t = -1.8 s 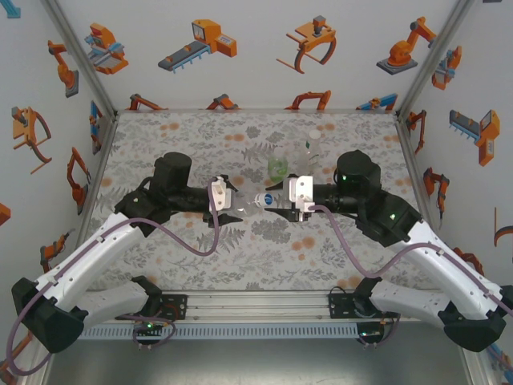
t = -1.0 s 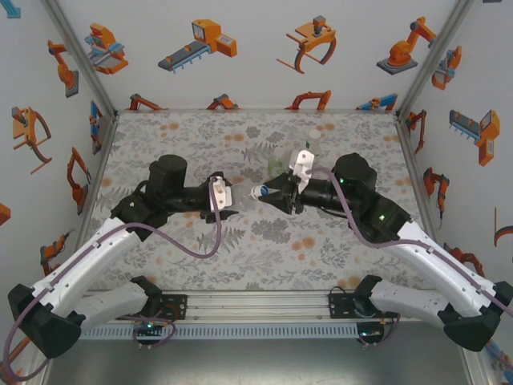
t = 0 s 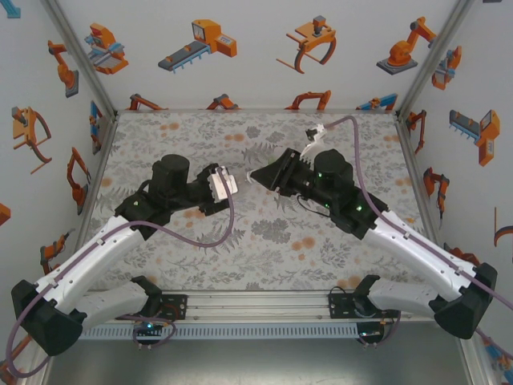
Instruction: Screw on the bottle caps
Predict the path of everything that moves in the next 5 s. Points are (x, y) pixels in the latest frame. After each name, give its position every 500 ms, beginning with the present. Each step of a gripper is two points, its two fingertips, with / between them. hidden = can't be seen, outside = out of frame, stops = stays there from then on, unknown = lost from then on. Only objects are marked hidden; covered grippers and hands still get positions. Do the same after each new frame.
clear plastic bottle: (235, 185) (238, 187) (245, 202) (246, 207) (246, 209) (244, 201) (236, 188) (233, 184) (233, 184) (239, 193) (243, 201)
blue and white bottle cap: (253, 176) (258, 178) (267, 197) (267, 202) (268, 205) (264, 197) (254, 180) (251, 174) (251, 174) (258, 185) (262, 196)
robot's left gripper: (233, 177)/(239, 196) (238, 178)/(243, 197) (249, 195)/(248, 215) (249, 199)/(248, 219) (249, 201)/(248, 221) (245, 193)/(246, 213) (236, 180)/(241, 199) (226, 174)/(233, 192) (234, 175)/(240, 194) (240, 183)/(244, 203) (248, 197)/(247, 217)
robot's right gripper: (260, 159)/(267, 162) (267, 163)/(281, 158) (268, 202)/(274, 176) (263, 213)/(263, 193) (263, 211)/(262, 197) (259, 195)/(262, 183) (260, 164)/(266, 163) (252, 154)/(258, 158) (259, 157)/(268, 161) (265, 167)/(277, 159) (261, 205)/(265, 185)

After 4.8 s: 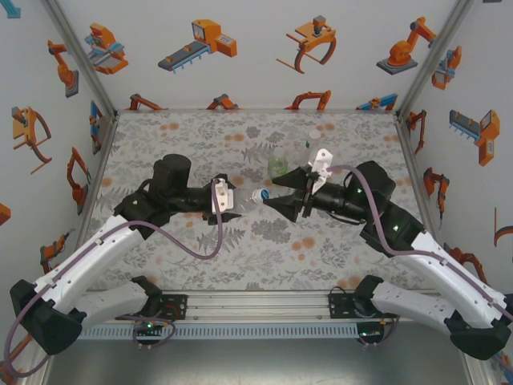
clear plastic bottle: (243, 201) (243, 202) (243, 204) (243, 203) (237, 193) (232, 183) (231, 181) (239, 189) (246, 200) (247, 205) (247, 206)
blue and white bottle cap: (262, 195) (263, 198) (264, 201) (263, 199) (256, 186) (249, 172) (248, 169) (258, 181) (267, 196) (269, 203) (269, 205)
robot's left gripper: (246, 193)/(246, 213) (248, 200)/(247, 220) (248, 201)/(247, 221) (248, 196)/(247, 216) (232, 177)/(238, 195) (228, 169)/(235, 187) (229, 172)/(236, 190) (238, 179)/(242, 198) (249, 196)/(248, 215) (250, 202)/(248, 221) (250, 203)/(248, 222)
robot's right gripper: (265, 191)/(272, 172) (260, 211)/(261, 190) (257, 207)/(258, 193) (256, 200)/(258, 187) (239, 165)/(245, 157) (250, 148)/(257, 151) (251, 148)/(262, 154) (275, 162)/(287, 152) (270, 204)/(274, 183) (266, 208)/(267, 190) (263, 209)/(264, 194)

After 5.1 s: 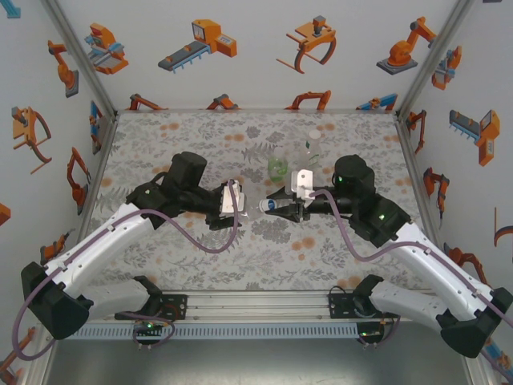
clear plastic bottle: (247, 206) (242, 196) (233, 182) (235, 183) (237, 186) (240, 193) (243, 201) (243, 202) (243, 200) (238, 189) (237, 184)
blue and white bottle cap: (269, 205) (261, 191) (249, 172) (252, 173) (255, 177) (260, 188) (263, 198) (263, 199) (262, 197) (256, 182) (253, 176)
robot's left gripper: (250, 203)/(248, 222) (244, 190)/(245, 210) (229, 175)/(235, 193) (228, 173)/(235, 191) (233, 175)/(239, 194) (241, 186)/(244, 206) (246, 195)/(246, 215) (246, 196)/(246, 216) (245, 195)/(246, 215) (238, 180)/(242, 199) (234, 176)/(239, 194)
robot's right gripper: (263, 208)/(264, 194) (257, 187)/(260, 176) (252, 154)/(258, 155) (257, 153)/(262, 157) (264, 147)/(272, 149) (267, 176)/(275, 160) (265, 207)/(267, 186) (261, 205)/(262, 188) (261, 200)/(262, 186) (256, 171)/(261, 163) (262, 158)/(267, 160)

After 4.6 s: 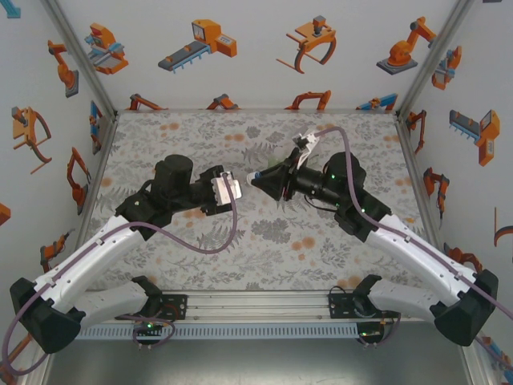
clear plastic bottle: (237, 187) (236, 184) (240, 193) (244, 202) (244, 210) (241, 213) (242, 198) (244, 173) (242, 190) (239, 207) (237, 221)
blue and white bottle cap: (254, 179) (253, 175) (255, 185) (257, 196) (256, 205) (254, 208) (254, 188) (254, 157) (252, 177) (250, 198) (248, 216)
robot's left gripper: (236, 178)/(241, 197) (234, 176)/(239, 194) (242, 180)/(246, 200) (256, 194)/(252, 216) (256, 207)/(247, 230) (254, 210)/(245, 233) (252, 189)/(252, 212) (248, 156)/(257, 175) (247, 152)/(257, 169) (256, 195)/(252, 218) (252, 220)/(240, 242)
robot's right gripper: (256, 166)/(262, 160) (262, 158)/(268, 161) (267, 152)/(276, 149) (269, 198)/(271, 172) (266, 222)/(261, 196) (262, 221)/(258, 202) (254, 193)/(255, 176) (256, 137)/(265, 129) (258, 127)/(269, 123) (266, 203)/(273, 171) (252, 231)/(247, 207)

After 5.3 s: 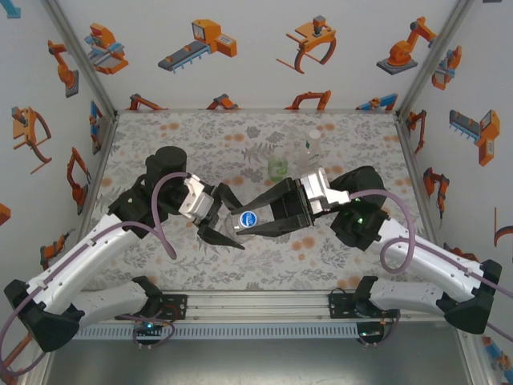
clear plastic bottle: (236, 224) (236, 225) (243, 206) (248, 182) (252, 173) (255, 172) (257, 173) (257, 174) (256, 174) hidden hidden
blue and white bottle cap: (248, 220) (247, 221) (253, 202) (261, 171) (268, 161) (268, 160) hidden hidden hidden hidden hidden
robot's left gripper: (252, 221)/(240, 243) (252, 222)/(240, 244) (255, 197)/(253, 220) (256, 167)/(262, 188) (256, 162)/(264, 182) (254, 167)/(262, 185) (257, 170)/(265, 188) (259, 171)/(266, 189) (257, 170)/(265, 188) (241, 165)/(256, 190) (220, 175)/(238, 198)
robot's right gripper: (249, 228)/(243, 208) (249, 229)/(243, 211) (248, 209)/(249, 191) (250, 167)/(258, 153) (255, 148)/(266, 138) (267, 147)/(290, 137) (254, 159)/(277, 156) (247, 163)/(266, 162) (247, 161)/(264, 161) (252, 156)/(269, 154) (241, 149)/(257, 145)

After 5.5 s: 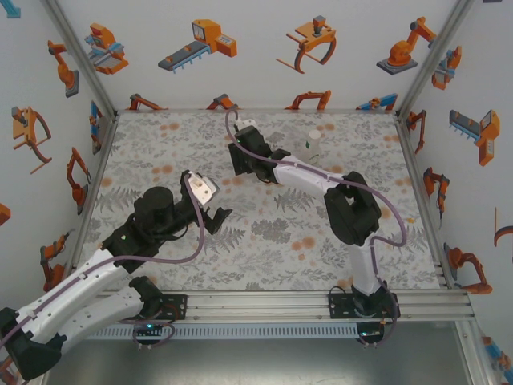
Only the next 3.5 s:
robot's left gripper: (214, 179)/(233, 201) (212, 178)/(232, 200) (189, 166)/(218, 182) (163, 166)/(193, 174) (148, 174)/(177, 176) (146, 162)/(174, 163) (147, 173)/(175, 173) (152, 182)/(178, 182)
robot's right gripper: (236, 153)/(251, 149) (232, 148)/(253, 142) (257, 135)/(288, 126) (332, 170)/(363, 167) (345, 186)/(373, 187) (347, 182)/(374, 185) stops

